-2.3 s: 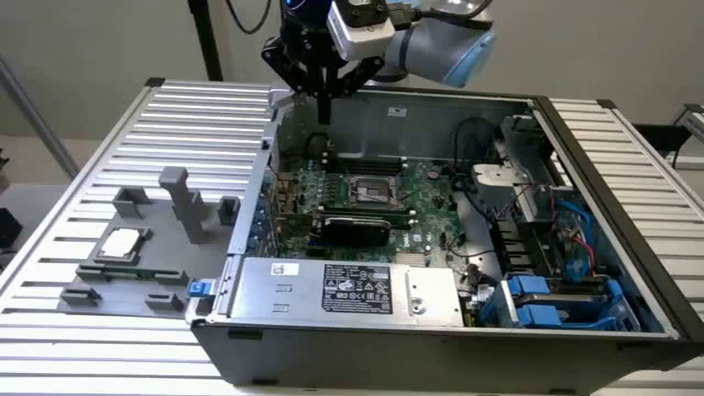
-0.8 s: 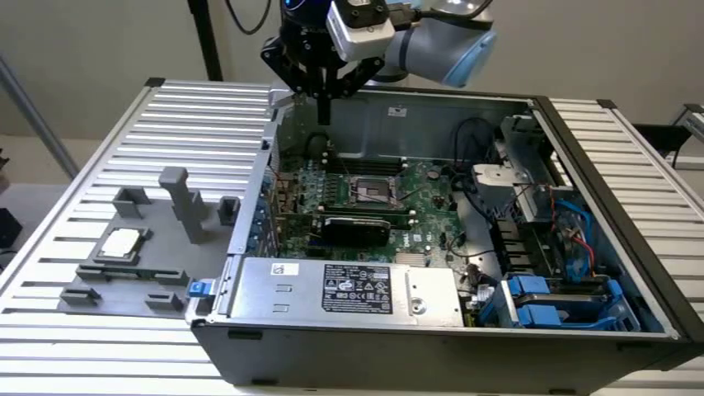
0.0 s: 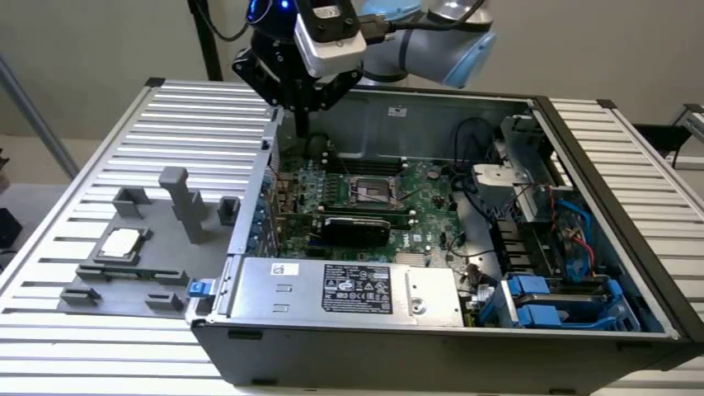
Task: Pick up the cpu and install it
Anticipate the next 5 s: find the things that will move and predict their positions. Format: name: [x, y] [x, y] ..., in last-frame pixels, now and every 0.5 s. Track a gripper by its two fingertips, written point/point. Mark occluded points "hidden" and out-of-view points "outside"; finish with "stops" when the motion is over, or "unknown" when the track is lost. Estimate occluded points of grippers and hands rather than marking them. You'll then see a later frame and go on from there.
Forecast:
gripper: [307, 133]/[307, 133] [287, 135]/[287, 135] [267, 136]/[267, 136] [248, 137]/[247, 137] [228, 138]/[227, 138] [203, 139]/[203, 139] [183, 139]/[183, 139] [164, 140]/[163, 140] [144, 141]/[144, 141] [125, 143]/[124, 143] [105, 144]/[105, 144]

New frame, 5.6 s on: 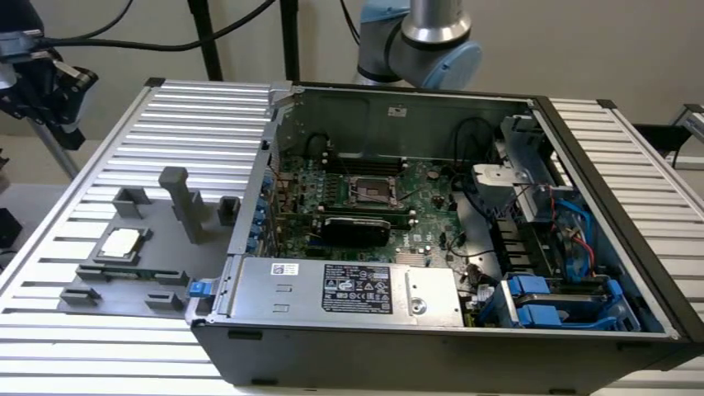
gripper: [82, 146]/[82, 146] [63, 146]/[62, 146] [56, 146]/[56, 146] [56, 146]/[56, 146] [56, 146]/[56, 146] [61, 146]/[51, 145] [71, 146]/[40, 144] [78, 145]/[31, 142] [88, 148]/[28, 144] [97, 154]/[38, 150] [106, 160]/[47, 157]

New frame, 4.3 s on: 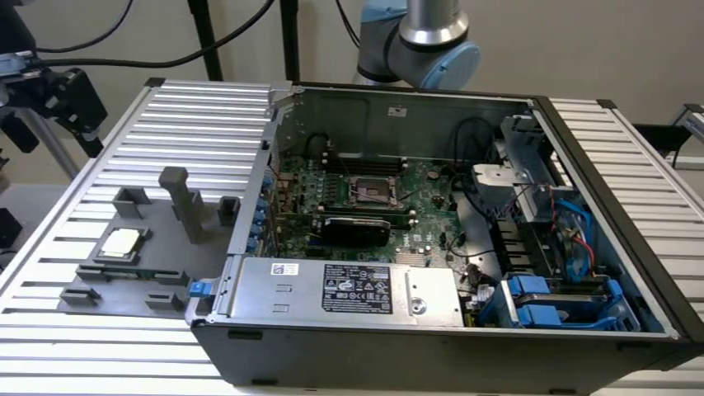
gripper: [94, 152]/[34, 148] [103, 158]/[44, 154] [110, 164]/[52, 160] [114, 169]/[56, 166] [116, 175]/[60, 171] [119, 180]/[63, 176] [120, 185]/[65, 181] [120, 191]/[66, 186] [120, 196]/[68, 191] [122, 202]/[70, 197] [123, 209]/[72, 203]

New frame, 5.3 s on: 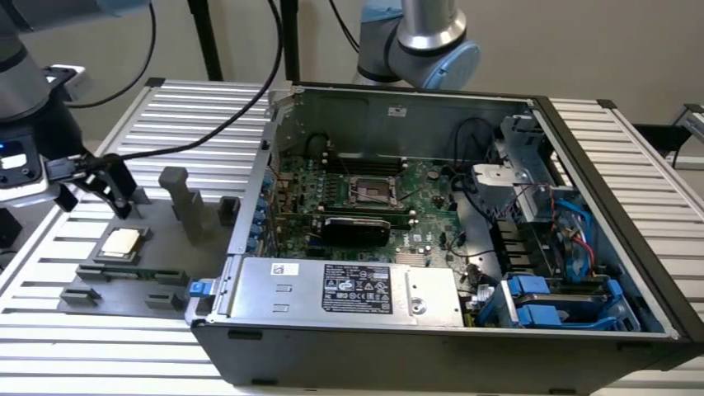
gripper: [124, 213]/[73, 207] [126, 219]/[76, 213] [129, 224]/[79, 219] [131, 229]/[82, 223] [134, 233]/[86, 227] [136, 237]/[88, 231] [139, 241]/[91, 235] [140, 245]/[94, 239] stops

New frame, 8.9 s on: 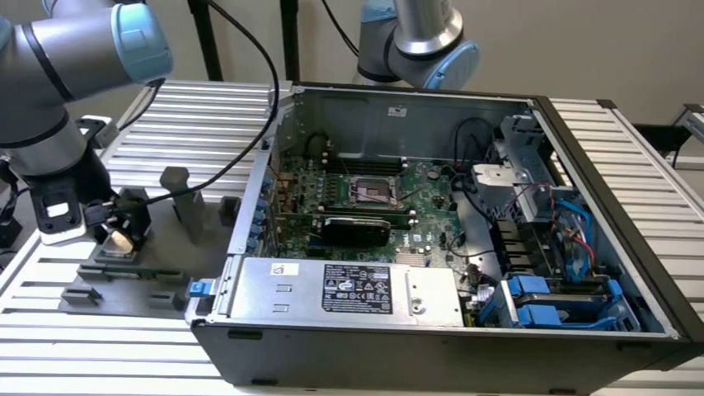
silver CPU chip: [120, 242] [120, 242] [120, 242] [120, 242] [119, 241] [118, 240] [118, 239] [117, 238] [113, 231] [107, 220] [100, 210]
gripper: [139, 246]/[104, 242] [139, 246]/[104, 241] [140, 245]/[105, 241] [140, 246]/[105, 242] [140, 246]/[104, 242] [139, 246]/[105, 243] [137, 246]/[107, 244] [136, 246]/[107, 244] [132, 239]/[101, 237] [126, 229]/[94, 227] [120, 219]/[88, 216]

